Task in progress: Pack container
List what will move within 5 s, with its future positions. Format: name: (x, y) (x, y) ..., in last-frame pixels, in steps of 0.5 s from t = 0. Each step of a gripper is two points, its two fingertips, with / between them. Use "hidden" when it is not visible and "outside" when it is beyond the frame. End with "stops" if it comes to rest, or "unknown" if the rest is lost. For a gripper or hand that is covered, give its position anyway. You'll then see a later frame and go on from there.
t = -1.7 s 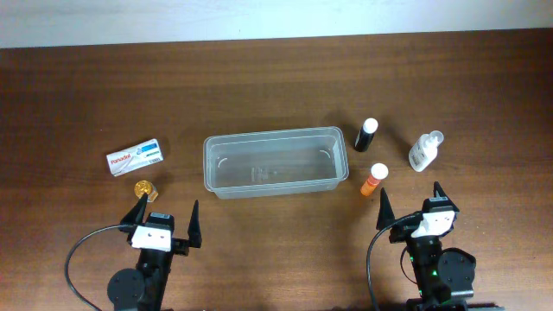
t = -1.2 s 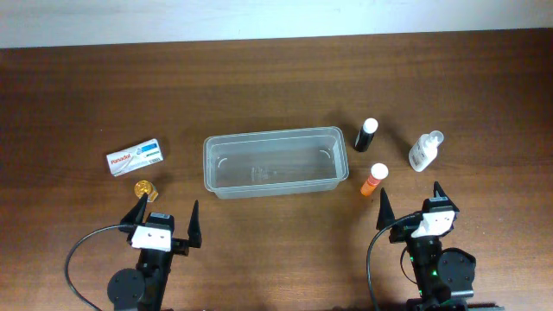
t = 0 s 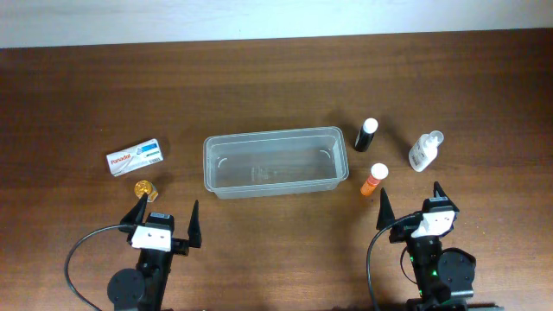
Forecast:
robot's right gripper: (384, 190)/(428, 185) (384, 190)/(428, 185) (384, 190)/(428, 185) (384, 190)/(428, 185) (384, 190)/(428, 185) (382, 195)/(427, 189) (393, 166)/(441, 162) (411, 140)/(457, 143) (420, 138)/(462, 143) (411, 144)/(448, 147) (416, 144)/(436, 145)

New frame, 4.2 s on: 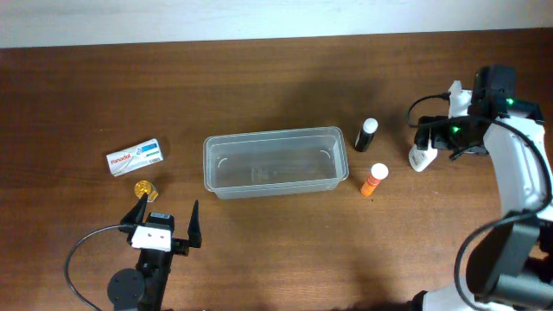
white spray bottle with clear cap: (424, 152) (426, 152) (427, 151) (436, 137) (444, 126) (402, 98) (372, 116) (342, 134) (326, 146) (324, 152) (324, 152)
robot's right gripper: (416, 140)/(456, 144) (412, 144)/(444, 146) (419, 142)/(431, 143) (431, 126)/(440, 128) (439, 114)/(449, 115) (395, 86)/(404, 87) (328, 111)/(337, 109) (326, 131)/(336, 130) (313, 139)/(323, 138) (312, 149)/(321, 148) (315, 147)/(324, 147)

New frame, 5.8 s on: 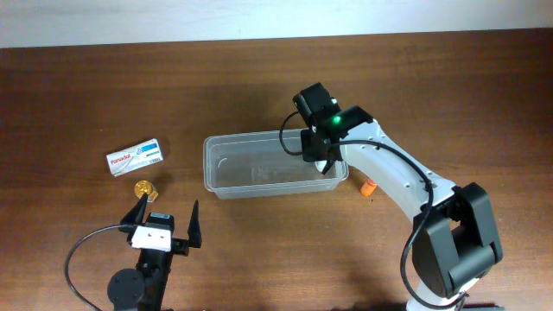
dark bottle with white cap: hidden (365, 136) (365, 136) (365, 136) (364, 136) (363, 136) (363, 136) (369, 134) (368, 111) (331, 124) (309, 140)
robot's right gripper: (313, 149)/(330, 148) (312, 118)/(338, 115) (362, 95)/(391, 97) (356, 111)/(382, 112) (351, 124)/(376, 128) (354, 129)/(369, 131) (358, 130)/(365, 131) (362, 130)/(369, 130) (368, 97)/(376, 98) (309, 115)/(317, 114) (303, 132)/(311, 130)

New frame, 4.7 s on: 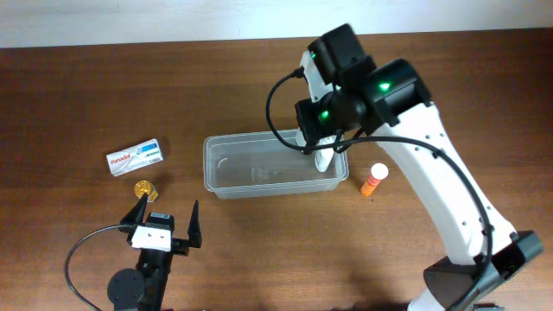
dark bottle with white cap: (309, 136) (309, 144) (307, 151) stops
robot's right gripper: (302, 126)/(310, 124) (301, 132)/(309, 130) (297, 143)/(306, 141) (298, 144)/(310, 141) (297, 145)/(312, 141) (294, 116)/(313, 112) (379, 132)/(406, 133) (375, 151)/(399, 153) (364, 171)/(386, 174) (367, 175)/(378, 176) (371, 177)/(376, 178)

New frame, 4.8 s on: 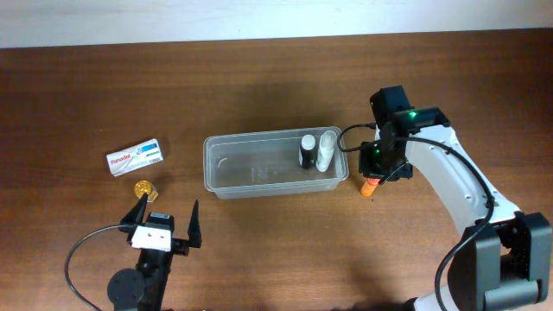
orange tube with white cap: (373, 180) (378, 172) (369, 161) (342, 154) (327, 156) (327, 160) (327, 163) stops
robot's right gripper: (369, 174)/(376, 175) (373, 173)/(379, 174) (369, 141)/(377, 141) (337, 145)/(345, 144) (324, 147)/(332, 146) (321, 149)/(328, 148) (319, 156)/(327, 154) (320, 160)/(327, 158) stops

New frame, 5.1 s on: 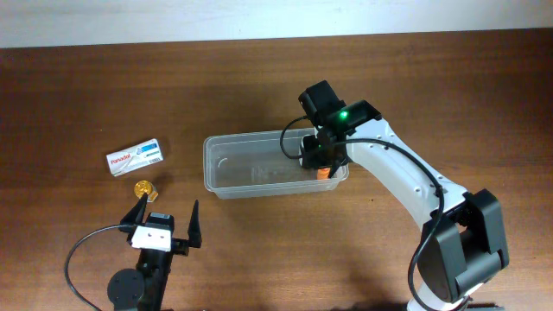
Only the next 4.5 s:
robot's left gripper: (148, 194)/(195, 202) (148, 194)/(195, 202) (148, 194)/(195, 202) (148, 194)/(195, 202) (148, 194)/(195, 202) (162, 197)/(207, 209) (155, 149)/(201, 163) (183, 135)/(217, 150) (118, 141)/(152, 116) (125, 177)/(145, 143)
robot's right gripper: (318, 161)/(326, 159) (315, 161)/(329, 159) (315, 168)/(338, 164) (332, 124)/(373, 123) (428, 112)/(476, 132) (455, 114)/(500, 138) stops

